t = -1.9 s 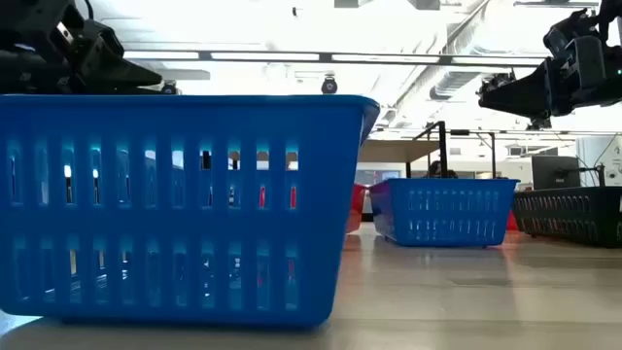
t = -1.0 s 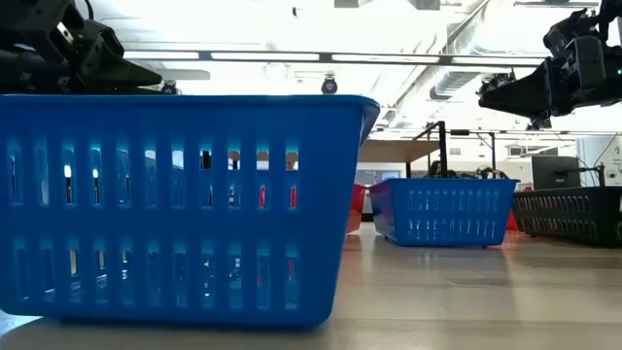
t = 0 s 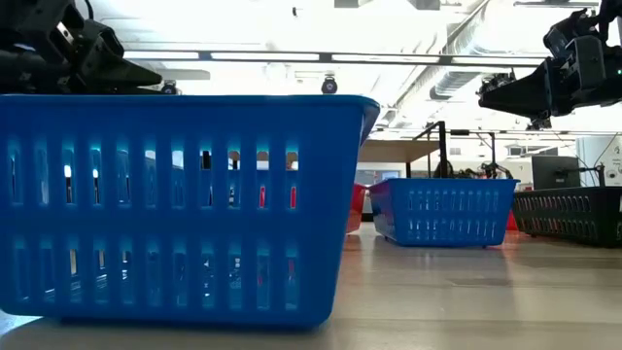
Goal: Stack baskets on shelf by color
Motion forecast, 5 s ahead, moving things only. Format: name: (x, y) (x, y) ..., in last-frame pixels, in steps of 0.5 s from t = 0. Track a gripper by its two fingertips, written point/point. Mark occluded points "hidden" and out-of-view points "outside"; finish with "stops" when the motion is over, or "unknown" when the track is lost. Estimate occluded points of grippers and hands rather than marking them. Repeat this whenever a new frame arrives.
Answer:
robot's right gripper: (482, 99)/(480, 102) (482, 99)/(480, 102) (482, 97)/(480, 104) (482, 87)/(480, 96) (490, 24)/(486, 37) outside/(484, 10) outside/(442, 2) outside (409, 17)/(403, 32) (434, 81)/(428, 93) (467, 144)/(457, 153)

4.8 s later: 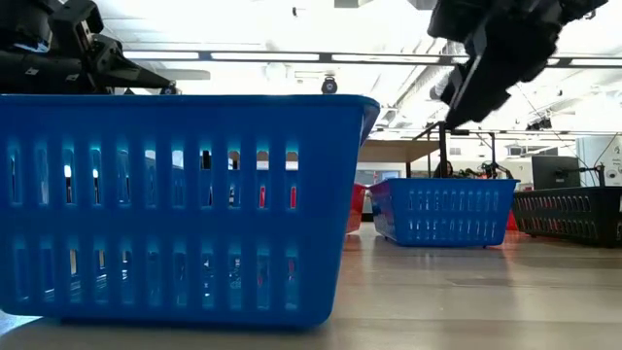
blue plastic basket: (443, 212) (446, 210) (449, 209) (439, 181) (420, 136) (392, 102) (372, 89) (385, 93) (388, 110) (392, 117) (394, 119)
robot's right gripper: (456, 117)/(447, 128) (472, 176)/(462, 182) (473, 203)/(471, 204) (491, 174)/(490, 174) (455, 97)/(455, 97) (384, 54)/(384, 54) (388, 73)/(388, 73) (396, 84)/(396, 84) (403, 99)/(403, 99) (404, 106)/(404, 106) (407, 108)/(405, 107)

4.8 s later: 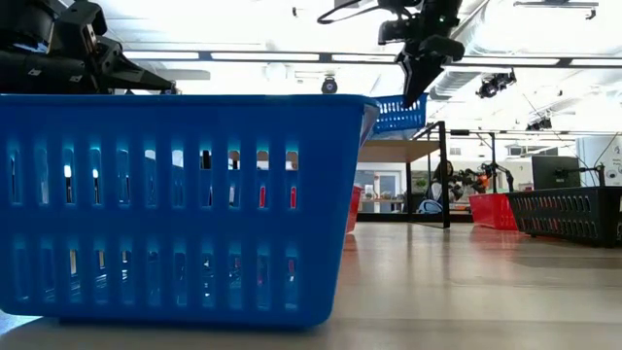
robot's left gripper: (174, 104)/(171, 87) (174, 105)/(171, 88) (175, 95)/(172, 77) (157, 27)/(146, 1) outside outside outside outside outside outside outside
robot's right gripper: (405, 107)/(405, 107) (406, 107)/(405, 107) (410, 102)/(408, 100) (406, 92)/(407, 91) (405, 90)/(407, 89) (408, 92)/(410, 91) stops

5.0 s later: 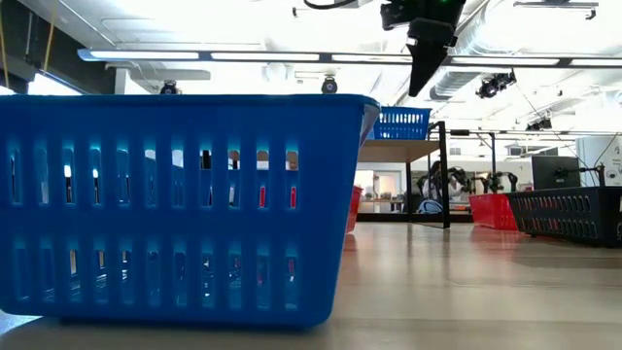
red plastic basket: hidden hidden hidden (40, 57) (144, 62) (230, 71) (241, 94) (243, 111) hidden hidden hidden
robot's left gripper: outside outside outside outside (143, 12)/(142, 12) (216, 65)/(216, 65) (229, 88)/(229, 88) (231, 109)/(231, 110) (232, 114)/(231, 115) (237, 107)/(234, 107) (254, 73)/(251, 73)
robot's right gripper: (411, 96)/(411, 95) (411, 96)/(411, 95) (407, 95)/(408, 94) (405, 94)/(406, 94) (403, 94)/(404, 93) (400, 92)/(403, 93) (400, 92)/(403, 92) (400, 92)/(404, 93) (400, 92)/(404, 93) (401, 85)/(405, 87) (442, 77)/(442, 79)

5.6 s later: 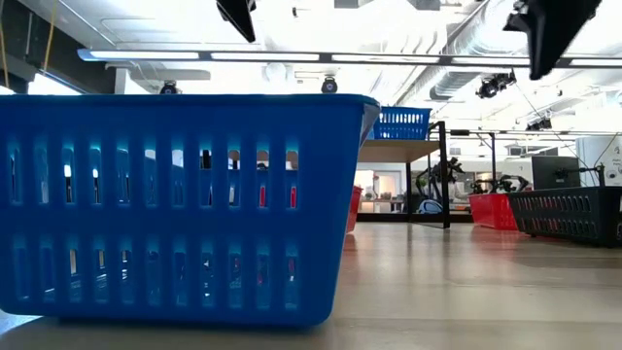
black plastic basket: (579, 216) (579, 216) (579, 216) (579, 216) (579, 216) (575, 206) (556, 156) (496, 112) (410, 71) (347, 65) (330, 88)
robot's left gripper: (252, 41)/(250, 36) (251, 33)/(250, 27) (229, 14)/(227, 4) outside outside outside outside outside (149, 21)/(148, 13) (143, 31)/(142, 24) (143, 31)/(143, 24)
robot's right gripper: (542, 77)/(538, 79) (612, 94)/(605, 98) outside outside outside outside (618, 146)/(618, 146) (521, 56)/(521, 56) (418, 20)/(418, 20) (351, 50)/(351, 50) (328, 86)/(328, 86)

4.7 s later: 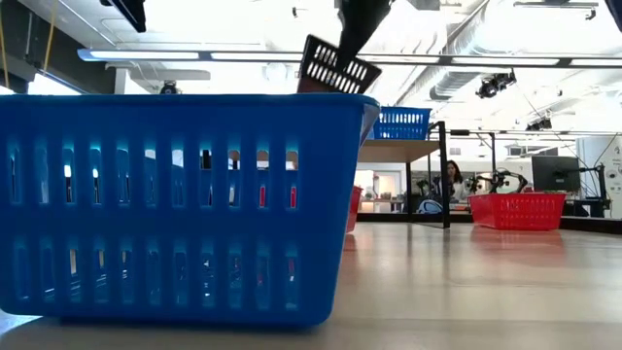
black plastic basket: (335, 78) (327, 95) (330, 113) (330, 114) (330, 115) hidden hidden hidden hidden hidden hidden
robot's right gripper: (339, 69)/(339, 69) (324, 90)/(324, 90) (330, 108)/(330, 108) (331, 111)/(331, 111) (331, 112)/(331, 112) (329, 112)/(330, 111) (320, 109)/(322, 109) (316, 107)/(318, 108) (322, 105)/(323, 105) (329, 87)/(330, 88) (354, 71)/(355, 74)

